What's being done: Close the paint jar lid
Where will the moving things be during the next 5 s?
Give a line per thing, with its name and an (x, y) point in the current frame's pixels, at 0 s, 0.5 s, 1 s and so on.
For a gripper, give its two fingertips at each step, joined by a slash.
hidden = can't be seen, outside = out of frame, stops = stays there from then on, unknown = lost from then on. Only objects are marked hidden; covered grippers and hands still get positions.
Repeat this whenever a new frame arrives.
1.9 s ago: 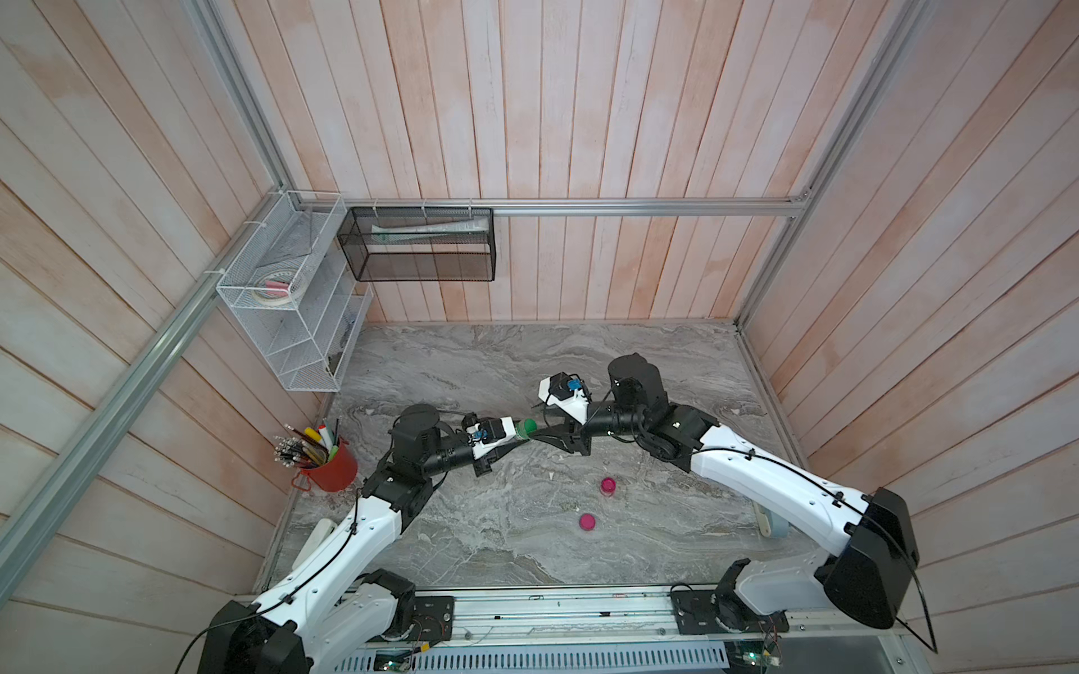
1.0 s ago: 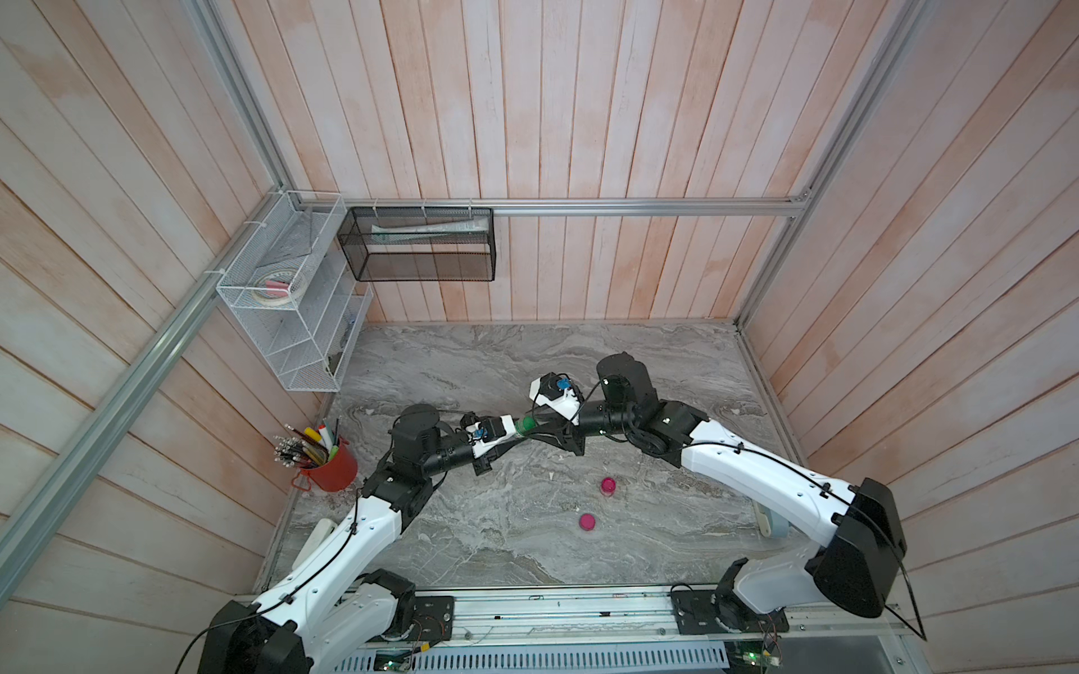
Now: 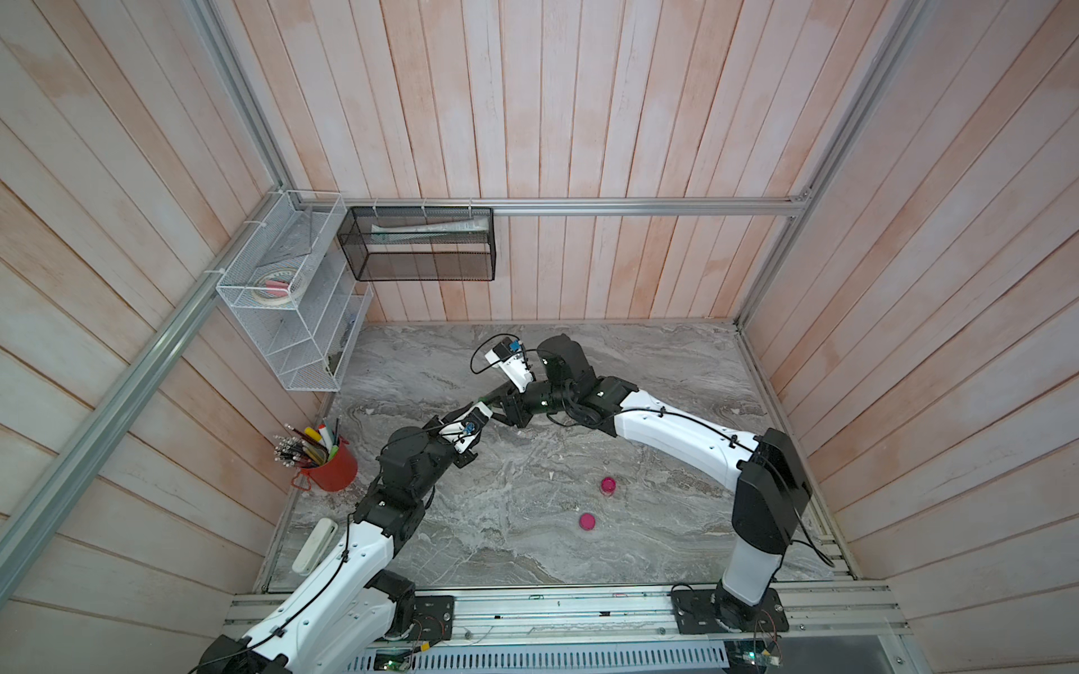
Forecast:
green paint jar: (491, 406) (495, 407) (505, 415) (518, 426) (528, 435) (528, 435) (528, 435) (521, 428) (503, 416) stops
green jar lid: (496, 404) (499, 404) (509, 412) (522, 423) (533, 433) (532, 433) (531, 433) (524, 426) (507, 414) stops
robot's left gripper: (474, 405)/(484, 415) (482, 402)/(492, 413) (503, 405)/(511, 418) (528, 429)/(532, 444) (528, 431)/(532, 446) (528, 431)/(532, 446) (527, 431)/(531, 445) (525, 427)/(529, 441) (496, 413)/(504, 426) (479, 408)/(489, 419) (492, 406)/(501, 418)
robot's right gripper: (476, 411)/(483, 403) (474, 421)/(488, 408) (538, 421)/(551, 403) (543, 436)/(548, 410) (533, 441)/(535, 420) (532, 443)/(533, 425) (528, 444)/(529, 424) (524, 437)/(526, 421) (496, 421)/(501, 410) (480, 412)/(489, 407) (488, 413)/(501, 405)

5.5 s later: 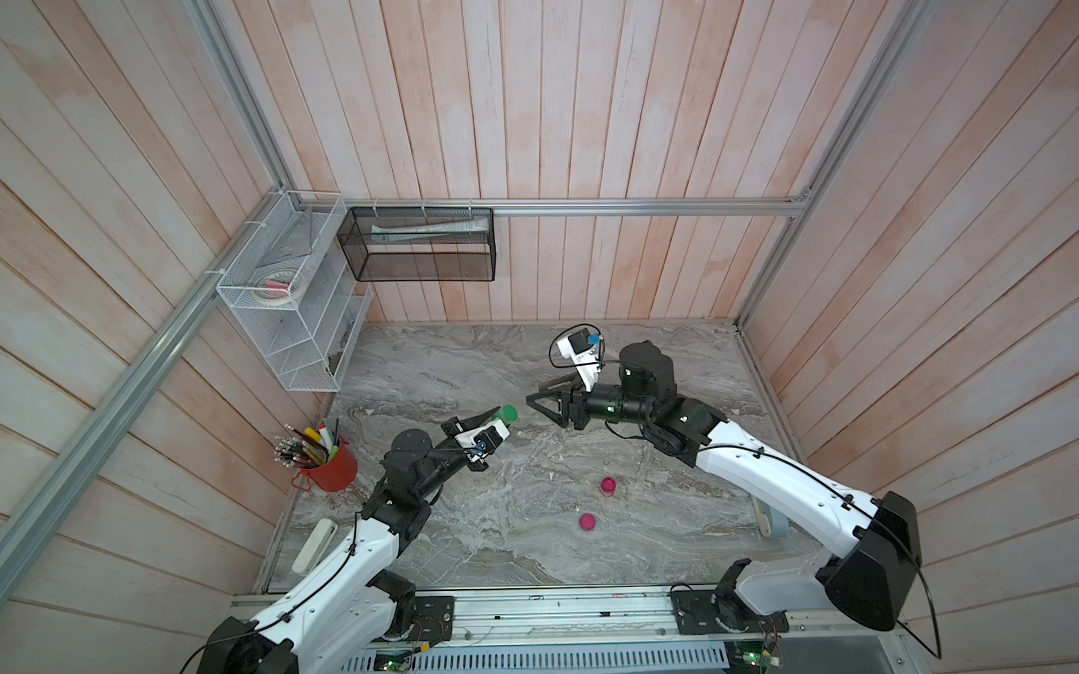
green paint jar: (504, 416) (521, 435) (528, 443) (528, 443) (526, 441) (506, 424) (491, 410) (496, 414) (514, 431) (524, 441) (524, 441)
green jar lid: (507, 413) (524, 434) (531, 443) (531, 443) (529, 440) (511, 422) (496, 408) (500, 412) (518, 430) (529, 441) (529, 440)
robot's left gripper: (499, 409)/(507, 422) (525, 430)/(529, 445) (527, 439)/(530, 454) (527, 438)/(530, 454) (525, 436)/(528, 451) (497, 417)/(505, 430) (471, 407)/(481, 418) (492, 409)/(501, 421) (519, 424)/(524, 438) (527, 437)/(530, 452) (526, 435)/(529, 451)
robot's right gripper: (528, 399)/(539, 389) (547, 432)/(554, 408) (533, 451)/(535, 429) (531, 453)/(532, 434) (528, 449)/(530, 433) (500, 428)/(505, 416) (474, 413)/(482, 408) (503, 416)/(519, 408) (541, 424)/(551, 402) (531, 453)/(535, 426) (526, 449)/(528, 432)

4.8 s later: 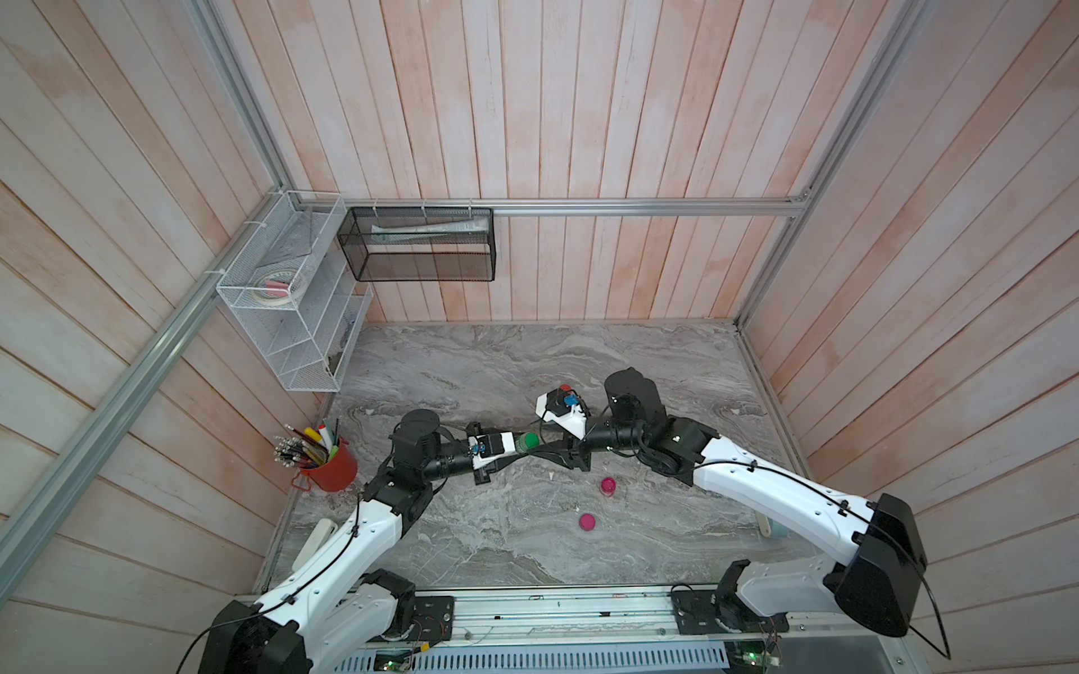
green paint jar: (524, 441) (523, 440) (505, 423) (490, 409) (488, 404) (513, 380) (560, 357) hidden hidden hidden hidden
green jar lid: (529, 441) (528, 438) (510, 422) (495, 407) (493, 402) (518, 379) (563, 357) hidden hidden hidden hidden
robot's left gripper: (526, 436)/(530, 451) (525, 435)/(528, 450) (504, 415)/(511, 428) (471, 406)/(481, 416) (473, 402)/(487, 417) (481, 395)/(510, 432) (490, 374)/(525, 407) (507, 392)/(536, 430) stops
robot's right gripper: (528, 451)/(532, 428) (525, 448)/(528, 433) (505, 426)/(510, 414) (474, 411)/(483, 408) (474, 409)/(483, 406) (511, 372)/(520, 370) (581, 372)/(592, 370) (594, 402)/(605, 400) (587, 389)/(598, 387) stops

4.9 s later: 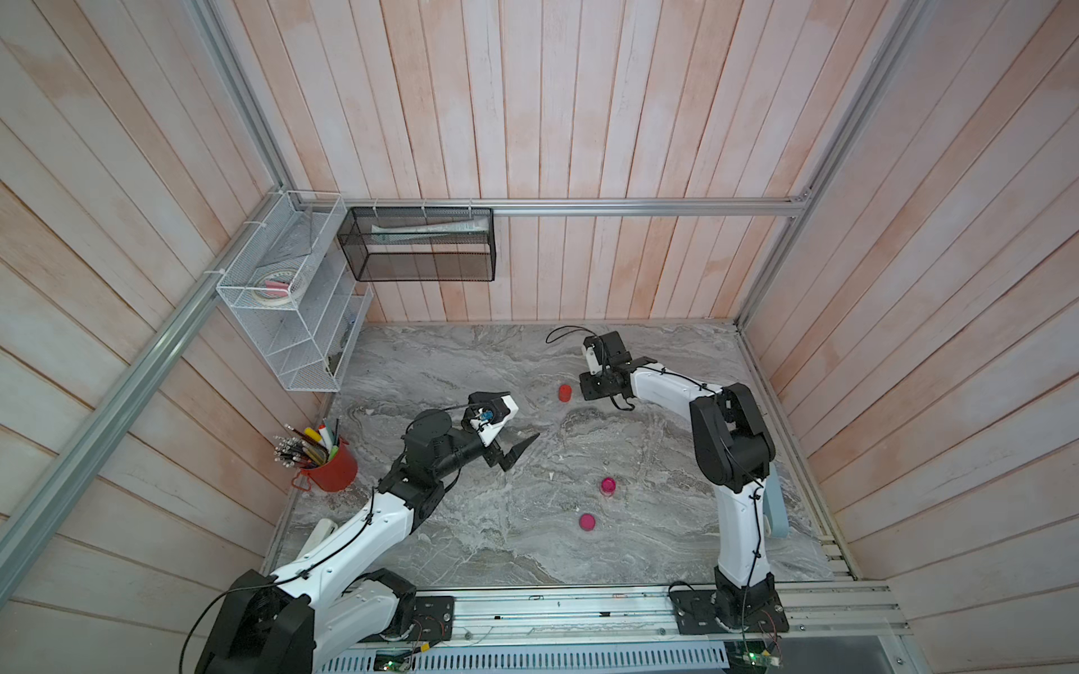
robot's left gripper: (510, 395)/(537, 434) (510, 395)/(537, 434) (509, 394)/(537, 434) (505, 399)/(534, 438) (488, 419)/(517, 459) (486, 420)/(515, 460) (486, 420)/(516, 460) (487, 421)/(517, 461) (489, 420)/(518, 460) (500, 397)/(529, 437) (493, 384)/(520, 418)
robot's right gripper: (582, 389)/(593, 386) (583, 389)/(593, 386) (583, 378)/(604, 372) (594, 407)/(618, 400) (590, 469)/(612, 465) (595, 478)/(614, 476) (600, 485)/(618, 483) (602, 484)/(616, 483) (603, 479)/(616, 477) (599, 435)/(612, 433) (592, 398)/(604, 395)

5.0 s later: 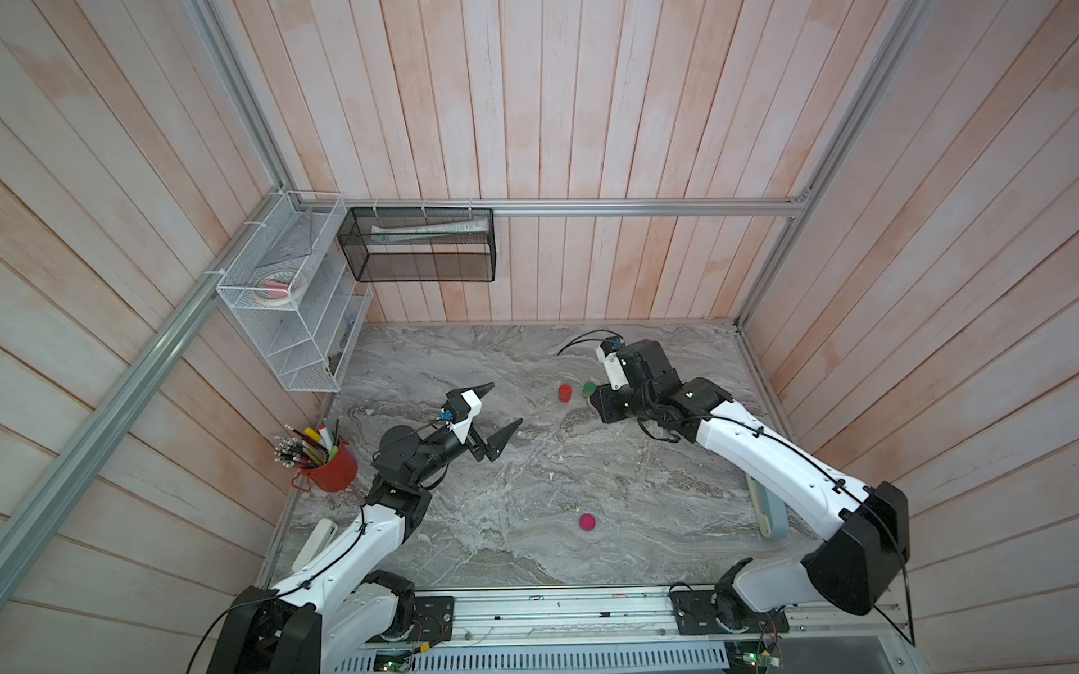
magenta paint jar: hidden (583, 388) (563, 391) (540, 396) (528, 399) (524, 401) (522, 403) (522, 404) (521, 405) (519, 405) (510, 407)
robot's left gripper: (493, 384)/(520, 418) (501, 392)/(521, 423) (517, 403)/(531, 429) (509, 393)/(527, 416) (510, 394)/(526, 414) (513, 397)/(526, 414) (514, 399)/(525, 415) (514, 401)/(524, 415) (515, 403)/(525, 417) (516, 403)/(526, 417) (507, 399)/(518, 415)
robot's right gripper: (592, 399)/(604, 395) (578, 386)/(589, 382) (557, 390)/(567, 385) (526, 400)/(536, 393) (519, 400)/(528, 393) (516, 402)/(525, 394) (515, 405)/(524, 398) (515, 407)/(524, 400) (511, 407)/(528, 394) (569, 389)/(591, 378) (598, 466)/(623, 461)

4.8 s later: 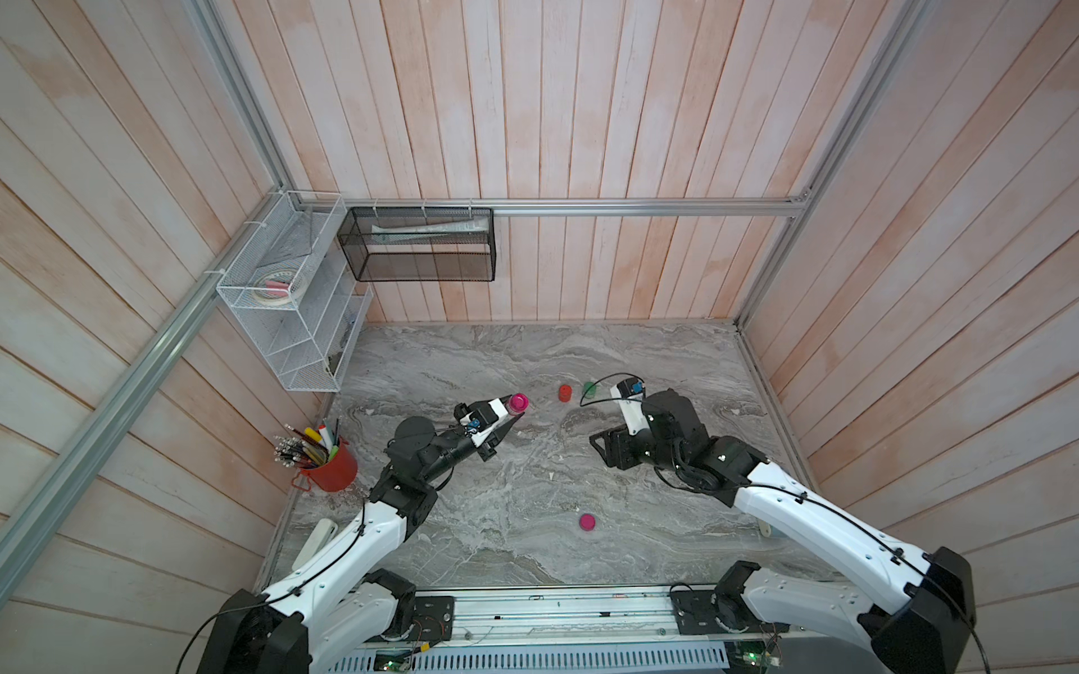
magenta paint jar: (516, 403) (501, 415) stops
robot's left gripper: (512, 397)/(522, 412) (497, 407)/(509, 423) stops
robot's right gripper: (592, 438)/(616, 430) (592, 485)/(617, 481) (585, 500)/(611, 497) (580, 513)/(602, 508) (579, 513)/(597, 509) (576, 516)/(593, 511) (577, 516)/(590, 512) (578, 511)/(591, 507) (578, 519)/(595, 513) stops

